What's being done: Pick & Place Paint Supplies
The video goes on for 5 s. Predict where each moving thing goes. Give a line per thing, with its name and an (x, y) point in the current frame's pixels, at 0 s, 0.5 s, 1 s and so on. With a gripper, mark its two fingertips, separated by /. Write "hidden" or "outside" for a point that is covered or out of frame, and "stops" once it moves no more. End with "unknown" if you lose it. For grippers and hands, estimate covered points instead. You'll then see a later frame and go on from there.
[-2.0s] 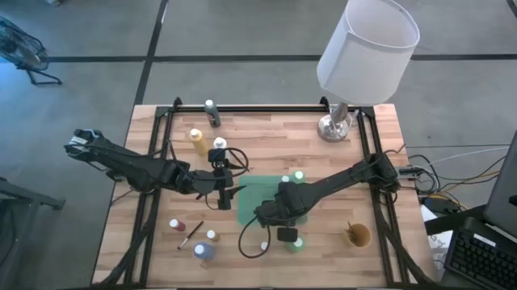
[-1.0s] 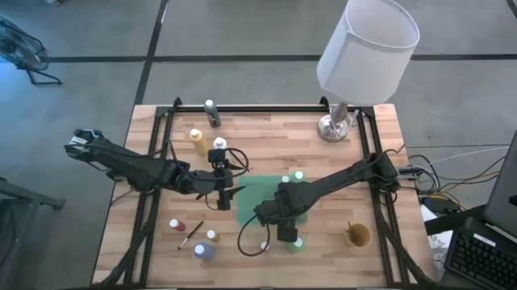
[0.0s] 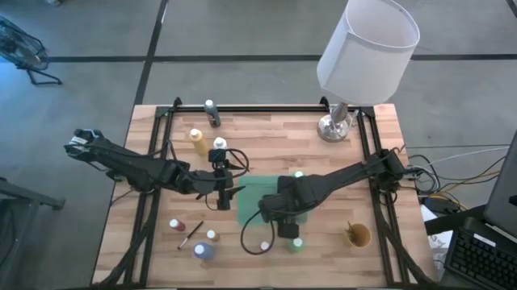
robot's left gripper: (243, 168)/(245, 185) (231, 159)/(233, 176) (221, 150)/(223, 169) stops
robot's right gripper: (281, 217)/(281, 204) (260, 208)/(262, 198) (257, 205)/(256, 197) (248, 195)/(247, 191) (238, 194)/(238, 190) (242, 199)/(242, 190) (285, 228)/(285, 221) (300, 247)/(301, 239) (300, 245)/(302, 231) (298, 248)/(301, 232) (295, 246)/(298, 232)

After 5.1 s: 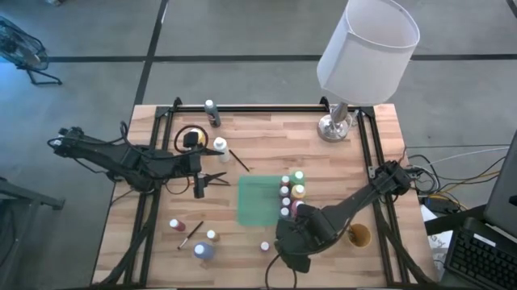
robot's right gripper: (294, 247)/(297, 233) (295, 246)/(297, 236) (295, 245)/(296, 238) (295, 245)/(296, 238) (294, 246)/(295, 239) (292, 240)/(292, 233) (286, 227)/(286, 220) (278, 207)/(277, 200) (271, 182)/(271, 175) (272, 179)/(271, 173) (274, 178)/(274, 172)

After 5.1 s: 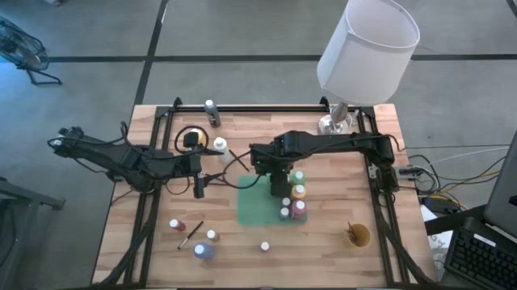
robot's left gripper: (224, 153)/(226, 172) (224, 153)/(226, 172) (224, 153)/(226, 172) (224, 153)/(226, 172) (224, 153)/(226, 172) (222, 145)/(227, 162) (210, 124)/(219, 139) (210, 118)/(218, 131) (204, 118)/(212, 130) (213, 129)/(217, 142) (215, 130)/(218, 144)
robot's right gripper: (274, 179)/(274, 173) (274, 181)/(274, 172) (275, 182)/(275, 170) (275, 177)/(275, 163) (285, 149)/(286, 137) (289, 144)/(291, 135) stops

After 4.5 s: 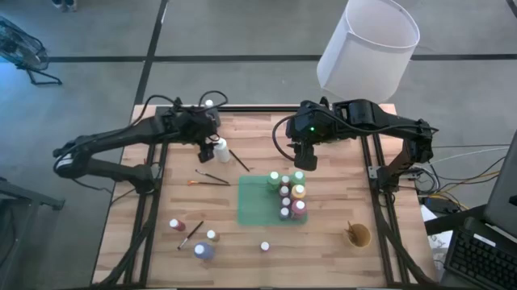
white paint bottle: (221, 150) (222, 150) (223, 150) (223, 151) (222, 151) (225, 157) (229, 166) (243, 181) (254, 190) (259, 191) (266, 193)
robot's left gripper: (213, 129)/(217, 142) (215, 130)/(218, 144) (221, 134)/(224, 147) (219, 136)/(221, 146) (221, 140)/(222, 146) (220, 137)/(221, 143) (228, 153)/(227, 159) (240, 174)/(238, 181) (253, 179)/(252, 186) (261, 183)/(260, 190) (266, 183)/(265, 190)
robot's right gripper: (288, 146)/(290, 133) (288, 145)/(290, 134) (289, 144)/(290, 135) (289, 143)/(290, 137) (289, 144)/(290, 140) (290, 145)/(290, 140) (290, 137)/(291, 133) (291, 130)/(292, 127) (291, 126)/(292, 121) stops

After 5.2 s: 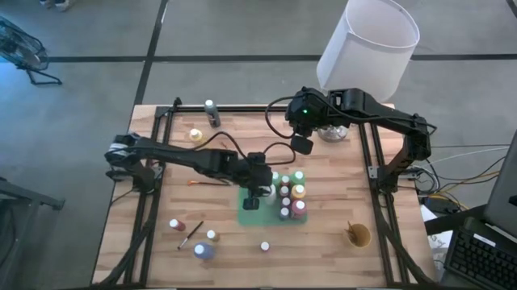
robot's left gripper: (270, 184)/(269, 191) (274, 185)/(274, 192) (275, 183)/(274, 192) (272, 176)/(271, 185) (248, 151)/(248, 161) (214, 127)/(219, 135) (201, 120)/(206, 127) (200, 103)/(207, 107) (204, 97)/(213, 101) stops

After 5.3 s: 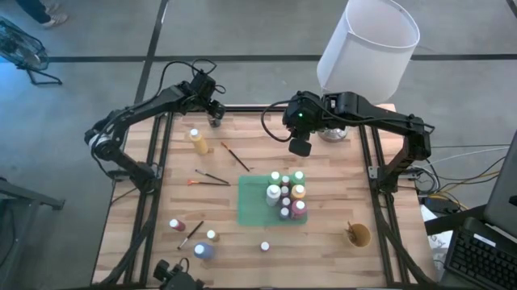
dark gray paint bottle: (212, 114) (210, 116) (210, 119) (216, 124) (224, 139) (232, 163) (240, 181) (248, 194) (255, 201) (262, 205) (269, 208)
robot's left gripper: (206, 100)/(215, 104) (208, 101)/(213, 104) (207, 104)/(212, 108) (209, 107)/(213, 111) (218, 125)/(220, 130) (230, 151)/(230, 157) (237, 171)/(236, 178) (246, 187)/(245, 194) (257, 192)/(256, 200) (269, 199)/(268, 206) (274, 199)/(273, 206)

